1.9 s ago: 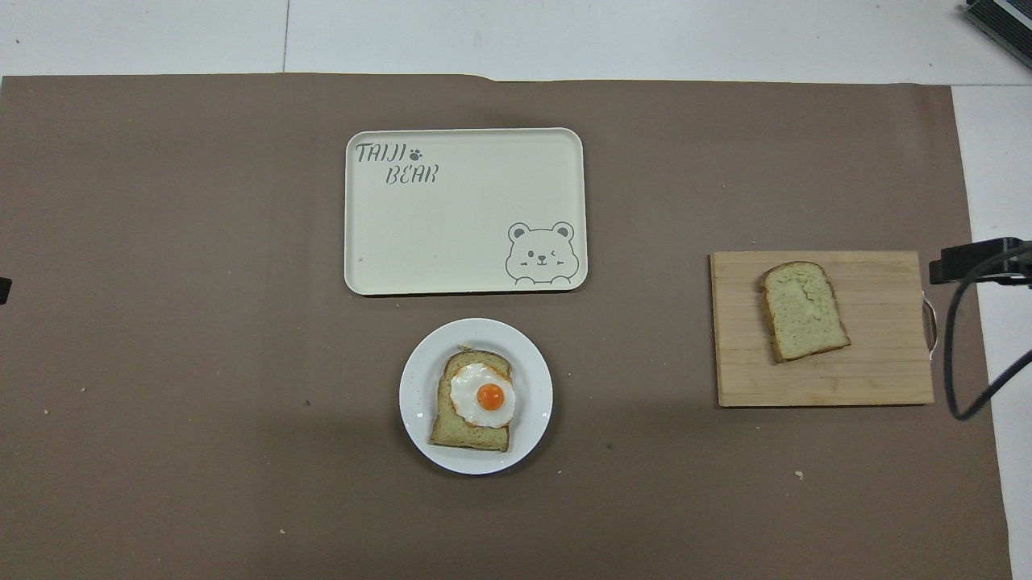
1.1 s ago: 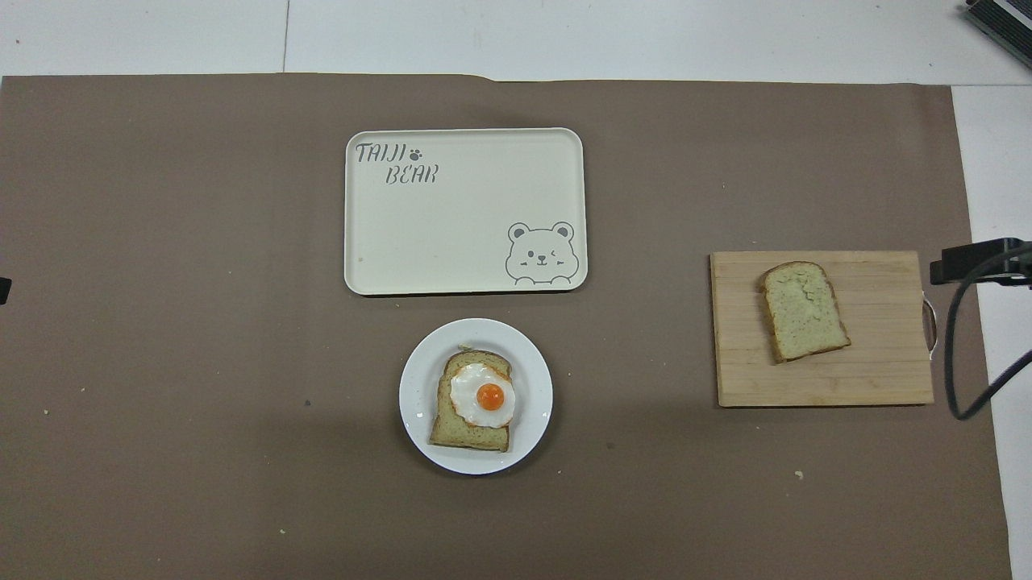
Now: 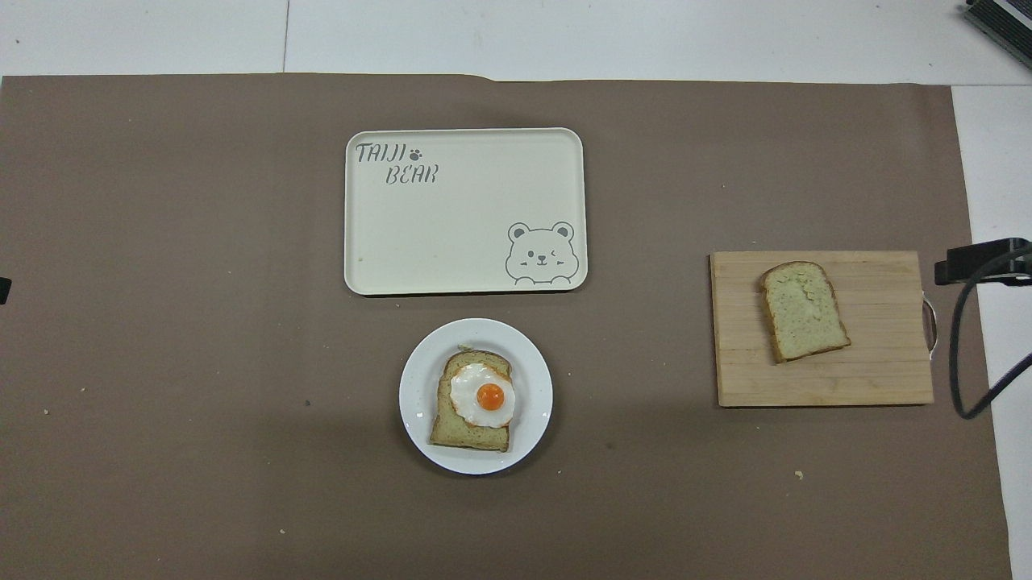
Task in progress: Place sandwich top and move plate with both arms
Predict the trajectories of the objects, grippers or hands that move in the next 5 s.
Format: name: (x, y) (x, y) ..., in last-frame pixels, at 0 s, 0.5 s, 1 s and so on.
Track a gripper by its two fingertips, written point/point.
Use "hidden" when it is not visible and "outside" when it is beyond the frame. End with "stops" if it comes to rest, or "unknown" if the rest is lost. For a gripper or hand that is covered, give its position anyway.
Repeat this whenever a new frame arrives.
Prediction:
robot's right gripper: outside/(943, 273) outside/(944, 273) outside/(945, 272) outside/(943, 273) outside/(942, 274) outside/(942, 274) outside/(941, 275) (999, 270)/(914, 264) (948, 242)/(874, 239) (902, 236)/(840, 240) (864, 266)/(810, 275)

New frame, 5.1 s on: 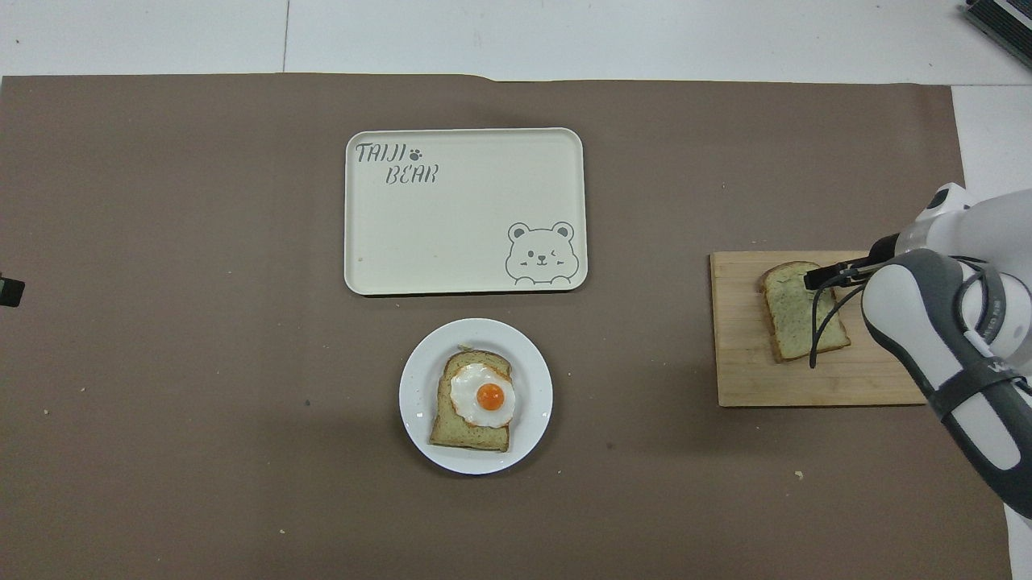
plain bread slice: (805, 309) (805, 309) (805, 309) (805, 306) (805, 303) (800, 304) (762, 321) (663, 325) (557, 341) (487, 370) (475, 381)
robot's right gripper: (862, 272)/(809, 281) (854, 293)/(804, 304) (829, 299)/(809, 303) (827, 300)/(822, 301) (838, 294)/(833, 295) (830, 294)/(826, 295) (792, 309)/(788, 310) (697, 314)/(693, 314) (592, 326)/(587, 326) (514, 367)/(509, 368) (503, 377)/(498, 378)

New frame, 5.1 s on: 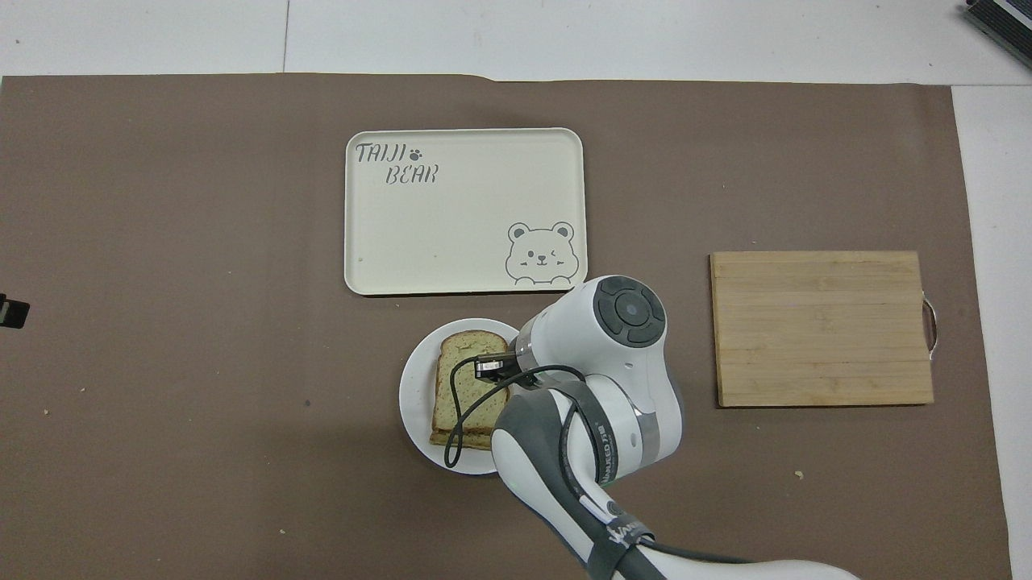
plain bread slice: (474, 382) (474, 382) (474, 382) (474, 382) (474, 382) (474, 382) (474, 382) (480, 375) (480, 337) (446, 232) (444, 189)
round white plate: (476, 396) (476, 396) (476, 396) (476, 396) (476, 396) (476, 396) (476, 396) (484, 385) (483, 347) (451, 243) (448, 199)
bread slice with fried egg: (472, 401) (472, 401) (472, 401) (472, 401) (472, 401) (472, 401) (473, 401) (480, 390) (480, 351) (451, 248) (448, 205)
robot's left gripper: (15, 314)/outside (41, 328)/outside (160, 355)/(101, 343) (328, 368)/(285, 362) (383, 387)/(357, 380) (403, 385)/(385, 379) (422, 394)/(415, 392) (423, 385)/(422, 385) (421, 352)/(420, 352) (386, 255)/(385, 256) (387, 202)/(386, 203)
robot's right gripper: (504, 378)/(499, 378) (536, 361)/(493, 364) (640, 301)/(579, 303) (723, 292)/(659, 293) (819, 285)/(748, 283) (896, 273)/(820, 264) (997, 291)/(913, 277) outside/(958, 287) outside/(956, 289) outside/(961, 286) outside/(955, 285)

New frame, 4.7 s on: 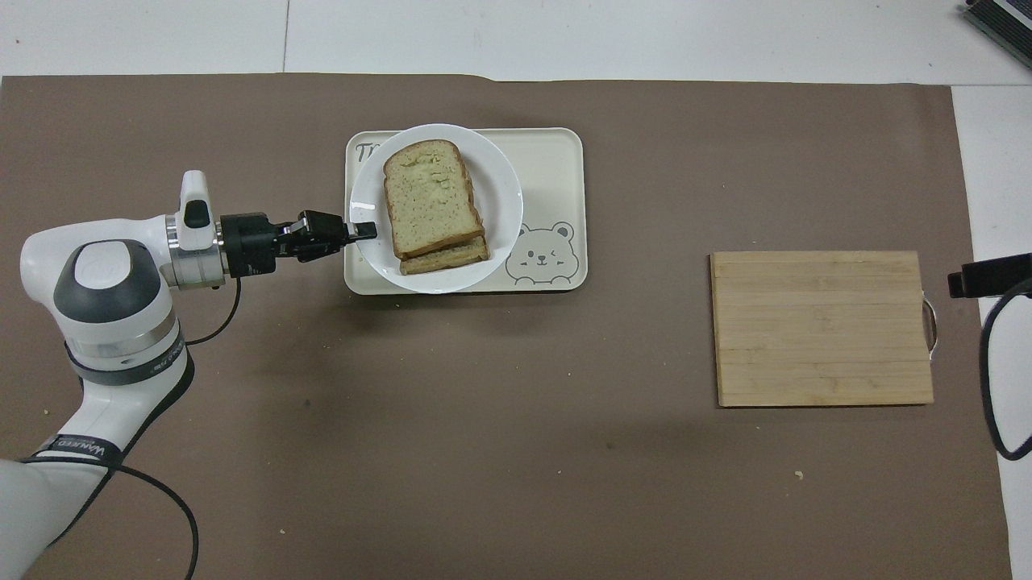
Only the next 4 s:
plain bread slice: (431, 198) (450, 184) stops
round white plate: (437, 209) (453, 194) (455, 198) stops
bread slice with fried egg: (437, 214) (453, 200) stops
robot's left gripper: (374, 230)/(373, 231) (395, 202)/(394, 203) (399, 211)/(397, 212) (336, 184)/(301, 187) (198, 181)/(132, 157) (16, 255)/outside outside (50, 305)/outside (46, 322)/outside

